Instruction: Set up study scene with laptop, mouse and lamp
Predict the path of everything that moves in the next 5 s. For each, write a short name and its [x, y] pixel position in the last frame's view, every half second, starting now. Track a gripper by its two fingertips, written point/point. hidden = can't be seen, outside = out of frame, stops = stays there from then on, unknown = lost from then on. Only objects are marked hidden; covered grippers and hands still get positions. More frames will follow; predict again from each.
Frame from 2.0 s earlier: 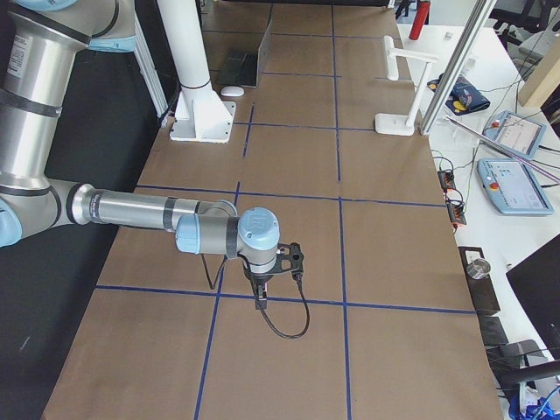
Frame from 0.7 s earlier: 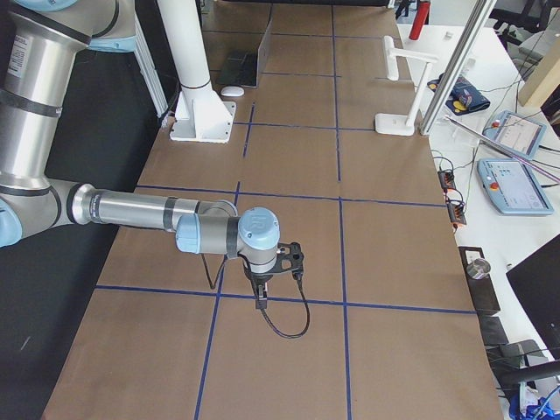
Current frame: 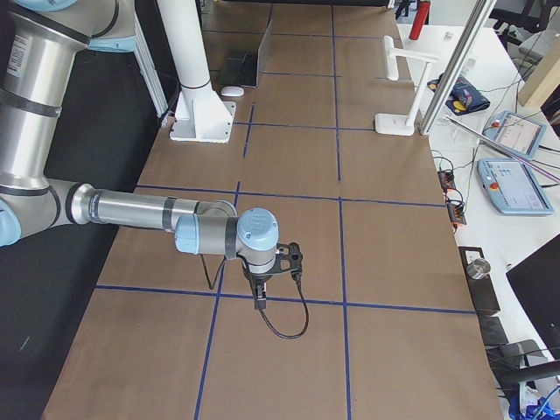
grey laptop: [246, 61] [246, 61] [246, 61] [246, 61] [246, 61] [247, 62] [247, 63] [249, 63] [252, 64] [265, 69] [287, 78]
robot's left gripper: outside outside [293, 9]/[276, 10] [284, 20]/[267, 18] [279, 29]/[262, 26] [279, 39]/[263, 35] [272, 40]/[271, 40] [272, 39]/[272, 39] [279, 39]/[278, 39] [295, 43]/[294, 43] [315, 50]/[314, 50]

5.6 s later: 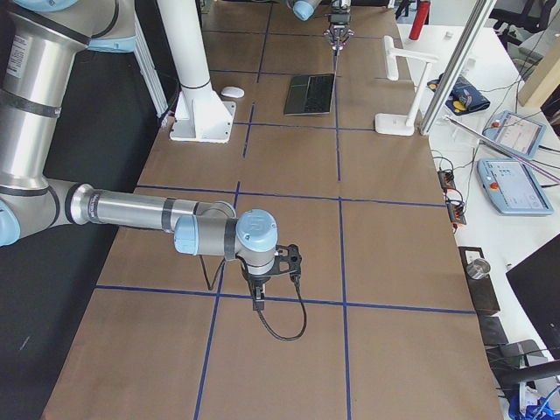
grey laptop: [313, 88] [328, 93] [342, 97] [353, 101] stops
robot's left gripper: [336, 57]/[335, 57] [351, 62]/[350, 62] [364, 64]/[362, 64] [370, 63]/[366, 64] [369, 58]/[360, 59] [352, 49]/[341, 50] [333, 36]/[317, 38] [325, 20]/[309, 24] [315, 8]/[303, 14] [310, 7]/[300, 13] [309, 5]/[299, 12]
robot's right gripper: [257, 273]/[259, 303] [257, 273]/[258, 304] [256, 273]/[257, 304] [256, 273]/[257, 304] [256, 273]/[257, 304] [257, 273]/[258, 304] [258, 272]/[258, 302] [263, 263]/[266, 292] [258, 249]/[261, 277] [242, 235]/[241, 262] [224, 237]/[221, 264]

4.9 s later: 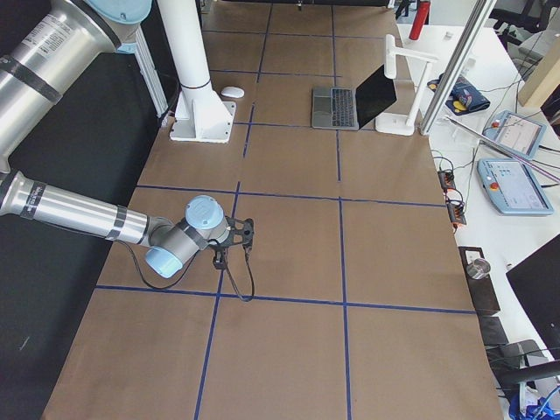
black mouse pad: [210, 230] [210, 230] [210, 230] [210, 230] [210, 228] [218, 219] [232, 204] [257, 183] [290, 156] [317, 143] [327, 141]
robot's right gripper: [226, 236]/[223, 263] [220, 240]/[217, 266] [220, 234]/[217, 258] [216, 230]/[213, 250] [215, 238]/[215, 239] [221, 224]/[221, 225] [241, 212]/[241, 212] [269, 194]/[269, 195] [300, 166]/[300, 166] [326, 146]/[326, 147] [341, 139]/[341, 139]

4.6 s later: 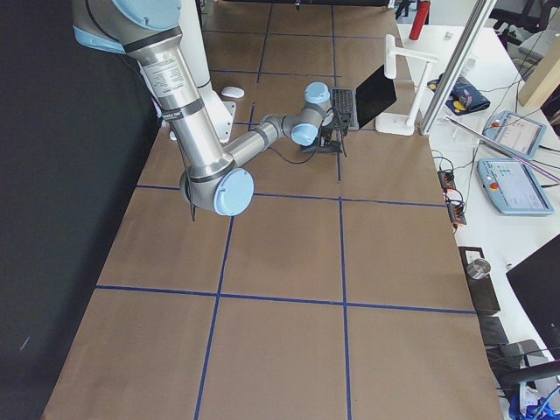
black mouse pad: [321, 142] [328, 141] [335, 140] stops
robot's left gripper: [308, 5]/[298, 12] [308, 5]/[297, 12] [308, 5]/[298, 12] [310, 10]/[300, 16] [302, 25]/[294, 31] [289, 45]/[281, 52] [269, 61]/[262, 70] [247, 72]/[240, 82] [235, 78]/[227, 87] [233, 83]/[225, 93] [233, 85]/[226, 94]
robot's right gripper: [329, 145]/[329, 145] [342, 138]/[342, 139] [344, 132]/[341, 142] [340, 136]/[336, 153] [324, 149]/[323, 166] [308, 175]/[311, 194] [286, 215]/[293, 238] [264, 255]/[274, 281] [259, 261]/[268, 289] stops

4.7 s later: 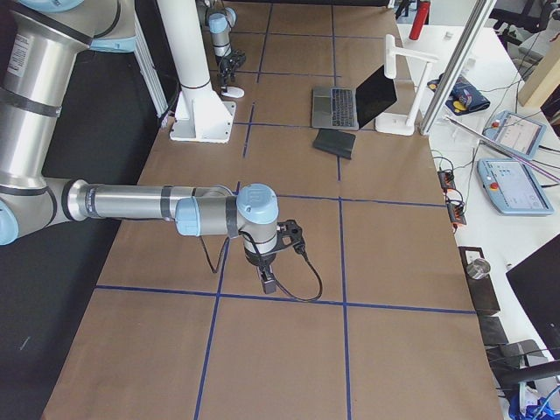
white computer mouse: [232, 91] [233, 91] [233, 91] [238, 89] [244, 87] [257, 84] [277, 93] [299, 111] [322, 129] [334, 135] [342, 139]
robot's left gripper: [233, 84]/[225, 94] [232, 86]/[226, 95] [232, 89]/[226, 98] [234, 90]/[230, 97] [245, 85]/[241, 91] [257, 83]/[253, 89] [273, 90]/[270, 97] [294, 103]/[292, 111] [317, 127]/[316, 136] [331, 138]/[331, 147] [337, 135]/[337, 147]

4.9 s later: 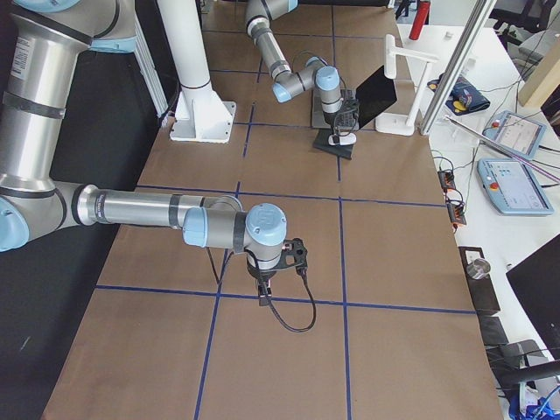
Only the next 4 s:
robot's left gripper: [337, 136]/[337, 147] [337, 133]/[336, 147] [335, 127]/[334, 139] [326, 102]/[321, 113] [321, 67]/[313, 77] [321, 37]/[312, 46] [321, 9]/[312, 16] outside/[304, 0] outside

